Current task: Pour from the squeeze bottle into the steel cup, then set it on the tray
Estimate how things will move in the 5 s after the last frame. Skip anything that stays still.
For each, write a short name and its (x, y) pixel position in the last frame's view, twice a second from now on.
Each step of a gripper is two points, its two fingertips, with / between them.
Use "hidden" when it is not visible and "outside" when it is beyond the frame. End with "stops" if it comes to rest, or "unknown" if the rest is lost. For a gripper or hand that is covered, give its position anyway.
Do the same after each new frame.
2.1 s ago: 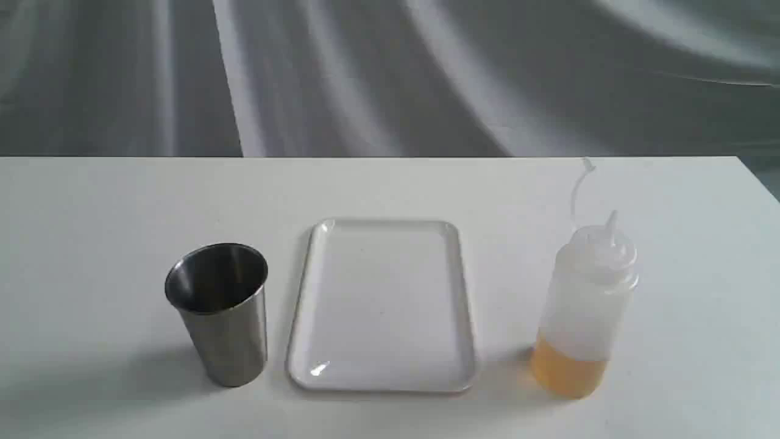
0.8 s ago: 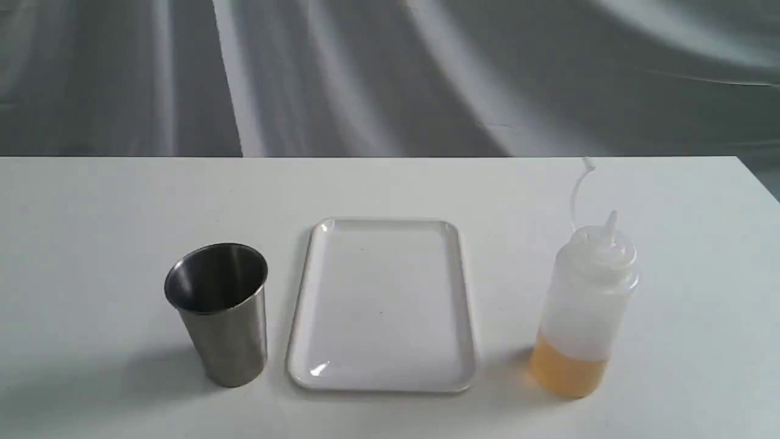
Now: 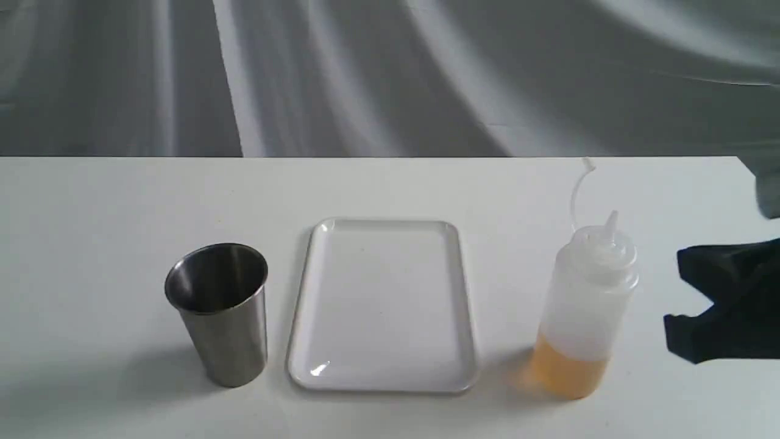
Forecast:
translucent squeeze bottle with amber liquid: (586, 307) (586, 307) (586, 307) (586, 307) (586, 307) (586, 307) (584, 304) (585, 300) (588, 294) (568, 248) (486, 199)
robot's right gripper: (691, 266)/(692, 266) (679, 373)/(680, 373) (646, 367)/(647, 367) (599, 375)/(691, 350) (585, 333)/(679, 307) (566, 350)/(654, 324) (529, 299)/(610, 275) (537, 298)/(597, 281) (543, 304)/(605, 287) (541, 271)/(604, 247) (451, 214)/(509, 175)

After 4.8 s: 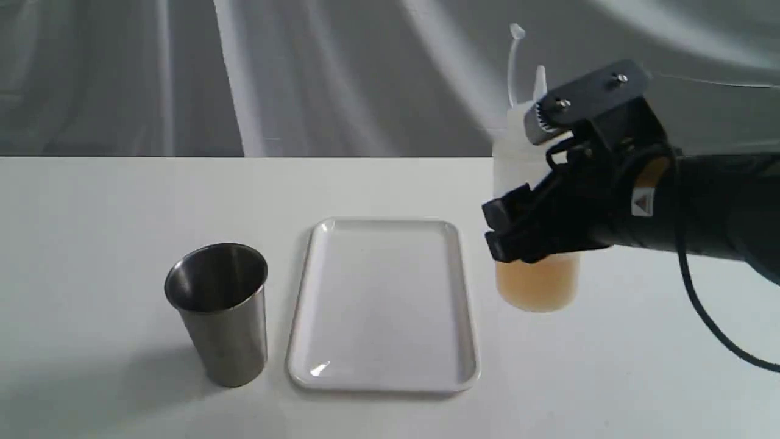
translucent squeeze bottle with amber liquid: (535, 202) (412, 195) (345, 202) (327, 211) (333, 220) (339, 228) (342, 229) (341, 217) (344, 198) (350, 177) (349, 161)
robot's right gripper: (491, 212)/(553, 181) (379, 215)/(430, 167) (324, 223)/(361, 164) (307, 229)/(328, 162) (321, 230)/(336, 160) (315, 244)/(328, 173) (340, 267)/(347, 197) (341, 251)/(344, 180) (346, 229)/(341, 158) (355, 210)/(341, 140) (353, 190)/(333, 121)

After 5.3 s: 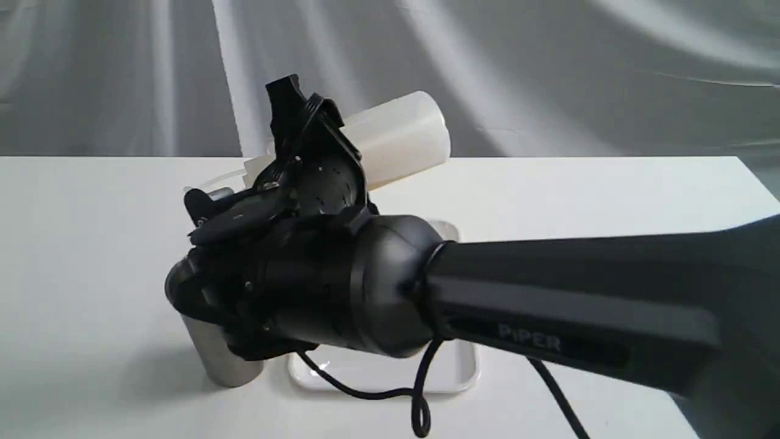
translucent squeeze bottle with amber liquid: (349, 151) (347, 140) (347, 134) (347, 133) (347, 133) (346, 130) (348, 141) (353, 135) (361, 113) (406, 103) (504, 120)
robot's right gripper: (356, 186)/(328, 118) (354, 172)/(321, 107) (357, 170)/(318, 108) (357, 169)/(317, 108) (357, 169)/(317, 108) (358, 165)/(314, 105) (357, 179)/(323, 115) (350, 185)/(333, 115) (340, 185)/(351, 114) (359, 111)/(401, 42) (451, 143)/(517, 81)

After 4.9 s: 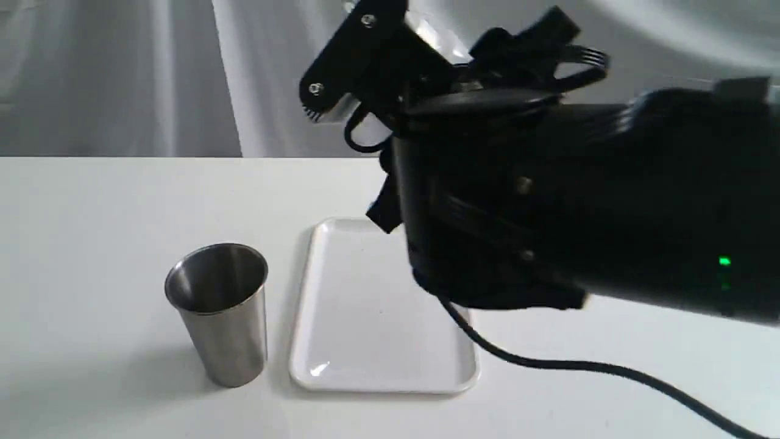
translucent squeeze bottle with amber liquid: (487, 110) (545, 157) (507, 172) (496, 173) (421, 195) (389, 217) (389, 240) (391, 249) (393, 255) (398, 261) (404, 267)
robot's right gripper: (430, 138)/(489, 72) (503, 162)/(582, 109) (441, 178)/(515, 128) (448, 159)/(521, 134) (379, 205)/(437, 181) (354, 233)/(406, 205) (355, 252)/(406, 224) (359, 261)/(409, 233) (361, 268)/(411, 239) (354, 272)/(417, 233) (358, 229)/(426, 182)

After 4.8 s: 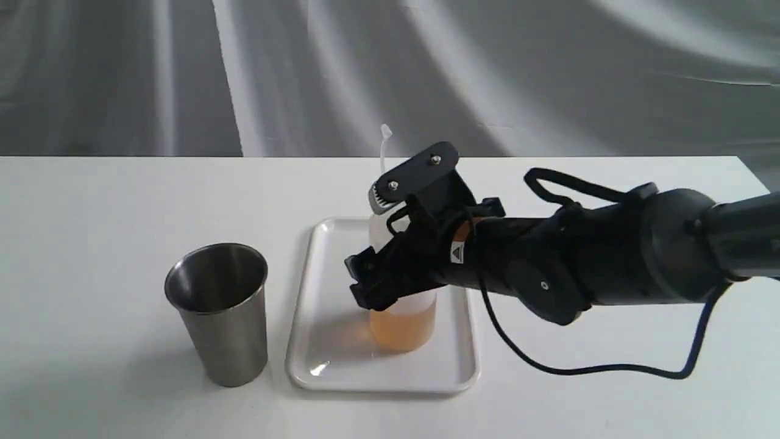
robot's right gripper: (355, 262)/(421, 219) (378, 192)/(453, 136) (513, 239)/(593, 176) (626, 253)/(627, 252) (631, 251)/(631, 251) outside outside outside outside stops

